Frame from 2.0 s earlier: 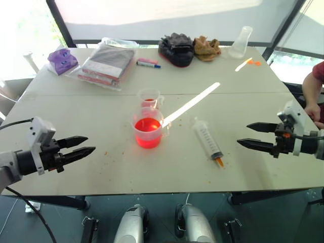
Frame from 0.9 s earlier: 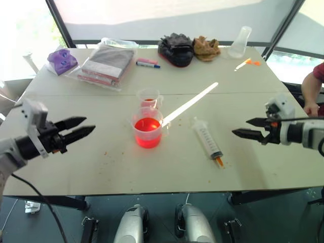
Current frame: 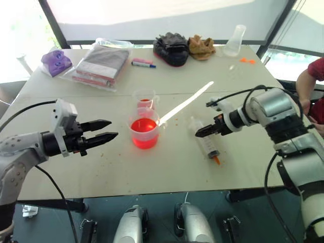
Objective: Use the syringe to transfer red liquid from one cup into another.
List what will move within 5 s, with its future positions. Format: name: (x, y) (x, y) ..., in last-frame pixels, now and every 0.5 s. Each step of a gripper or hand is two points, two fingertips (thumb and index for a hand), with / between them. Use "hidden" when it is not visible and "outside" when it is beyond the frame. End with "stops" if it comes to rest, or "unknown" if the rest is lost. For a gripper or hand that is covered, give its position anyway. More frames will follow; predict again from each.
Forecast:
clear syringe with orange tip: (205, 139) (209, 139) (190, 107) (149, 52) (140, 96) (139, 96) (139, 100) (141, 103) (142, 99) (141, 97) (133, 72)
left gripper: (118, 134)/(112, 123) (117, 136)/(109, 126) (105, 125)/(97, 116) (105, 89)/(96, 80) (113, 64)/(105, 53) (124, 75)/(118, 63) (134, 76)/(129, 63) (142, 78)/(136, 66) (144, 70)/(138, 58) (141, 66)/(134, 55) (120, 89)/(114, 78)
right gripper: (195, 135)/(199, 131) (193, 135)/(199, 128) (180, 97)/(186, 92) (136, 41)/(152, 33) (127, 93)/(140, 82) (128, 93)/(141, 82) (127, 98)/(140, 87) (130, 100)/(142, 90) (132, 98)/(144, 88) (131, 100)/(143, 90) (120, 73)/(137, 64)
hand on the left: (308, 111)/(305, 115) (302, 115)/(299, 120) (309, 108)/(305, 113) (310, 111)/(307, 116) (308, 110)/(305, 115) (308, 111)/(305, 116) (308, 112)/(306, 117) (309, 112)/(306, 117) (313, 113)/(308, 116) (269, 70)/(263, 65) (267, 74)/(262, 71)
hand on the right: (309, 117)/(312, 125) (303, 121)/(306, 128) (309, 114)/(311, 122) (310, 118)/(313, 126) (308, 117)/(311, 125) (309, 117)/(311, 125) (310, 117)/(310, 122) (314, 115)/(309, 119) (314, 115)/(306, 118) (314, 115)/(302, 111) (309, 118)/(308, 122)

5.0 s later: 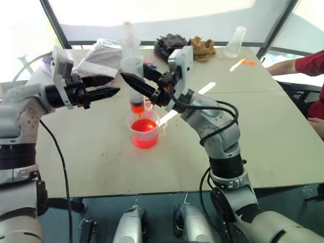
clear syringe with orange tip: (133, 72) (143, 46) (142, 43) (138, 54) (133, 56) (130, 59) (131, 62) (133, 65) stops
left gripper: (120, 89)/(114, 78) (109, 87)/(99, 78) (110, 66)/(100, 57) (130, 32)/(121, 24) (122, 28)/(112, 18) (115, 24)/(104, 16) (122, 30)/(113, 20) (129, 42)/(121, 30) (133, 51)/(123, 38) (121, 45)/(114, 35) (124, 38)/(116, 28)
right gripper: (120, 73)/(137, 64) (131, 44)/(149, 37) (131, 39)/(148, 33) (127, 50)/(143, 45) (122, 53)/(138, 47) (119, 57)/(135, 49) (121, 61)/(136, 53) (123, 64)/(137, 55) (123, 62)/(137, 54) (123, 61)/(138, 53) (121, 63)/(136, 55)
hand on the left: (267, 74)/(262, 71) (266, 74)/(261, 71) (276, 84)/(271, 81) (301, 110)/(295, 108) (300, 112)/(296, 111) (298, 110)/(295, 110) outside outside outside outside outside
hand on the right: (309, 118)/(308, 122) (307, 117)/(306, 120) (306, 115)/(304, 117) (307, 113)/(300, 112) (308, 118)/(304, 118) stops

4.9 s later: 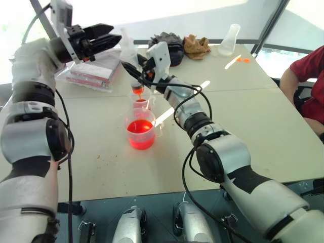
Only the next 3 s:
clear syringe with orange tip: (131, 64) (134, 70) (131, 73) (133, 68) (135, 62) (145, 52) (188, 26)
left gripper: (122, 36)/(114, 27) (131, 43)/(124, 31) (133, 51)/(127, 39) (133, 44)/(126, 33) (132, 37)/(126, 27) (121, 38)/(114, 30) (99, 100)/(91, 91)
right gripper: (121, 62)/(136, 54) (123, 68)/(137, 60) (121, 71)/(135, 62) (123, 65)/(137, 56) (124, 58)/(139, 50) (134, 46)/(150, 39) (178, 13)/(195, 5)
hand on the right: (308, 119)/(305, 120) (308, 119)/(305, 120) (309, 119)/(306, 120) (309, 118)/(304, 118) (308, 116)/(302, 115) (305, 108)/(300, 112) outside

